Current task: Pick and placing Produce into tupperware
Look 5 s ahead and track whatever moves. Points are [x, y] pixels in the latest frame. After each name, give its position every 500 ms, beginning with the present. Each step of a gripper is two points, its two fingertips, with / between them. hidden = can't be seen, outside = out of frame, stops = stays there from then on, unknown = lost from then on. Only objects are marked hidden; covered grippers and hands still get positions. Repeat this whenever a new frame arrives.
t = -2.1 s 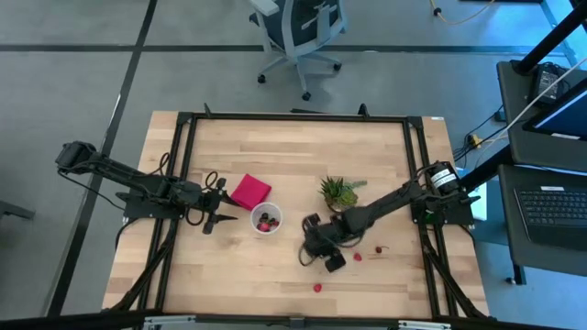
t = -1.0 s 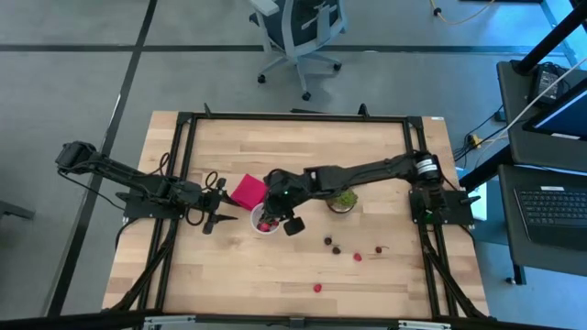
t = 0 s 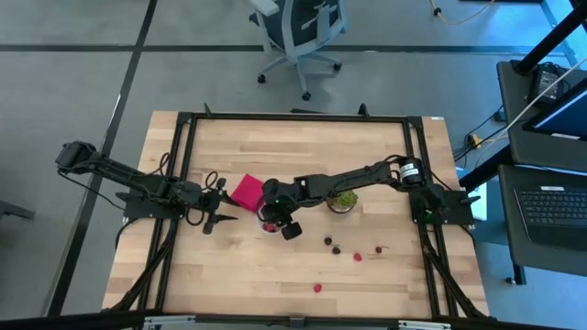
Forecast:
robot's right gripper: [268, 223]/[265, 216] [272, 217]/[265, 203] [306, 227]/[299, 213] [324, 246]/[319, 232] [330, 248]/[326, 234] [328, 247]/[324, 237] [323, 242]/[321, 236] [291, 222]/[287, 215] [271, 217]/[267, 210] stops

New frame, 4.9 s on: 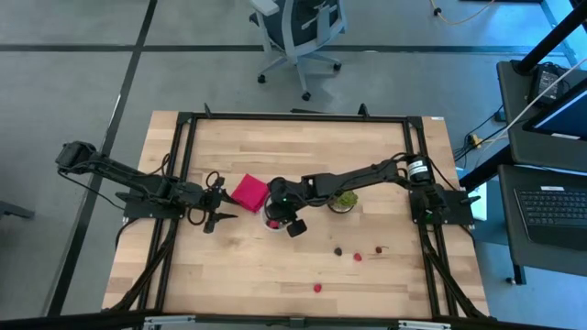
robot's right gripper: [272, 219]/[269, 212] [275, 219]/[269, 207] [318, 247]/[310, 233] [339, 257]/[334, 243] [340, 257]/[335, 245] [336, 254]/[334, 248] [300, 229]/[297, 223] [275, 211]/[273, 204] [278, 214]/[275, 208] stops

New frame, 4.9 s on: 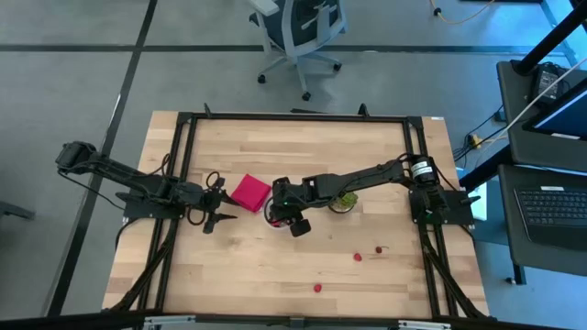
robot's right gripper: [280, 217]/[275, 206] [291, 240]/[284, 227] [312, 280]/[303, 268] [320, 294]/[310, 282] [319, 296]/[309, 284] [320, 292]/[314, 285] [318, 288]/[314, 283] [297, 241]/[294, 235] [280, 206]/[279, 200] [279, 211]/[277, 206] [280, 213]/[278, 208]

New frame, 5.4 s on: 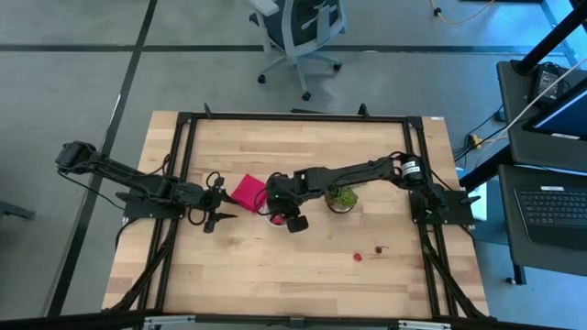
robot's right gripper: [280, 214]/[278, 207] [285, 213]/[283, 205] [330, 236]/[328, 228] [363, 254]/[364, 242] [356, 264]/[357, 247] [355, 264]/[355, 248] [358, 266]/[359, 250] [360, 263]/[361, 251] [358, 258]/[359, 252] [332, 249]/[331, 243] [298, 208]/[296, 202]

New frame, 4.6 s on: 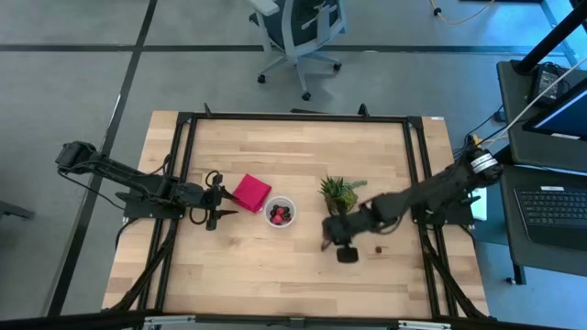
robot's right gripper: [326, 240]/[326, 235] [292, 204]/[290, 198] [283, 213]/[280, 208] [282, 214]/[280, 209] [283, 215]/[280, 208] [288, 216]/[284, 206] [322, 219]/[319, 207] [370, 248]/[371, 237] [379, 256]/[380, 245] stops

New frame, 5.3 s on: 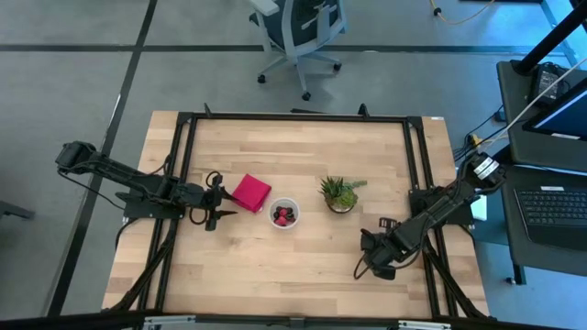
robot's left gripper: [239, 201]/[238, 212] [239, 201]/[238, 212] [239, 201]/[238, 212] [239, 201]/[238, 212] [239, 201]/[238, 212] [239, 201]/[238, 212] [244, 197]/[243, 209] [231, 186]/[230, 198] [230, 172]/[231, 184] [228, 160]/[231, 171] [226, 156]/[230, 167]
robot's right gripper: [379, 254]/[379, 249] [341, 241]/[340, 237] [292, 209]/[291, 205] [284, 212]/[282, 208] [284, 212]/[283, 209] [285, 215]/[282, 207] [295, 202]/[292, 192] [342, 194]/[340, 183] [368, 182]/[368, 172] [374, 175]/[375, 165] [374, 168]/[377, 159]

